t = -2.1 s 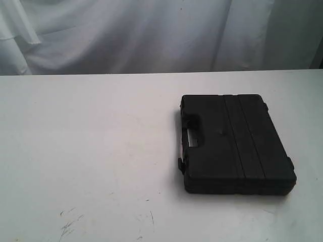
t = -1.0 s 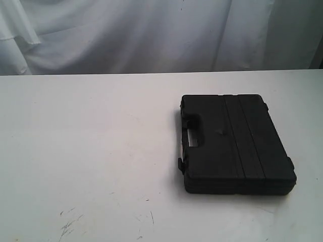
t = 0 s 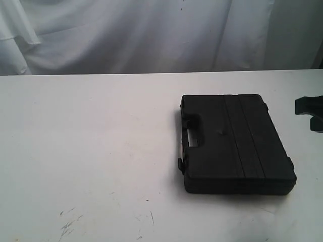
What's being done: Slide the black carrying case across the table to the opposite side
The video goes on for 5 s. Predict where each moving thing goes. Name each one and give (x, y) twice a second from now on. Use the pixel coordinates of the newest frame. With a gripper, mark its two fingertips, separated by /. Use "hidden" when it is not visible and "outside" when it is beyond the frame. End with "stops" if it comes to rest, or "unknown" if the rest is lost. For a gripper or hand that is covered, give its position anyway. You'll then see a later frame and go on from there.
black carrying case: (235, 143) (235, 143) (235, 143) (235, 143) (235, 143) (235, 143) (229, 145) (207, 149) (178, 151) (163, 150) (152, 150)
robot's right gripper: (320, 141)/(320, 141) (286, 120)/(286, 120) (215, 111)/(215, 111) (192, 130)/(193, 130) (180, 138)/(196, 138) (182, 152)/(197, 151) (185, 155)/(192, 155) (155, 162)/(163, 161) (133, 159)/(140, 159) (116, 158)/(124, 158) (105, 158)/(113, 158)

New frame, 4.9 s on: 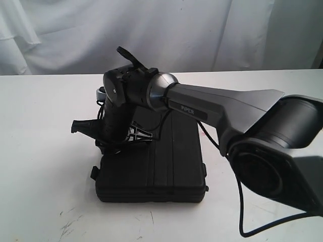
robot's right gripper: (106, 158)/(113, 159) (105, 158)/(113, 159) (106, 138)/(126, 137) (113, 88)/(113, 88) (147, 89)/(147, 89) (173, 72)/(173, 72) (212, 79)/(212, 79) outside outside outside outside

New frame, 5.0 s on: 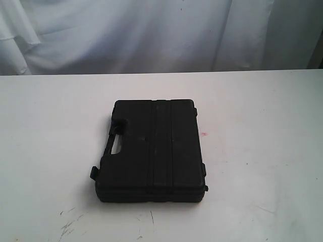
robot's left gripper: outside outside outside outside outside outside outside outside (5, 113)/(5, 113) (59, 116)/(59, 116) (81, 126)/(101, 125)

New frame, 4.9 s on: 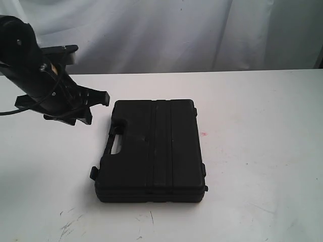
black carrying case: (152, 150) (152, 150) (152, 150) (150, 151) (138, 152) (112, 152) (87, 153) (71, 153) stops
robot's left gripper: (80, 123)/(97, 122) (91, 140)/(111, 139) (103, 149)/(123, 148) (112, 158)/(119, 157) (87, 160)/(94, 159) (54, 162)/(62, 162) (35, 162)/(43, 162) (27, 163)/(35, 163) (9, 160)/(39, 161) (31, 118)/(33, 118) outside

